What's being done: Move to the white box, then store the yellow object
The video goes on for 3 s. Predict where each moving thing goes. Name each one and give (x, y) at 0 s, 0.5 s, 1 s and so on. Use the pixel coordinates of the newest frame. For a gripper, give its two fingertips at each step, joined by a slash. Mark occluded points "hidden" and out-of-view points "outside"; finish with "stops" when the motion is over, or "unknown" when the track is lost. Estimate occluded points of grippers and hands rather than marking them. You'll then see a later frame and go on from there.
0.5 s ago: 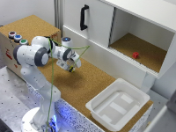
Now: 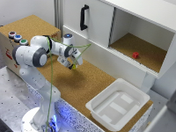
small yellow block: (73, 67) (81, 69) (90, 72) (99, 75) (109, 82) (121, 90) (126, 100)
gripper: (77, 64)/(75, 62) (81, 62)/(79, 61) (91, 68)/(89, 66) (101, 74)/(98, 72) (113, 80)/(110, 78) (124, 88)/(121, 86) (129, 99)/(126, 97)

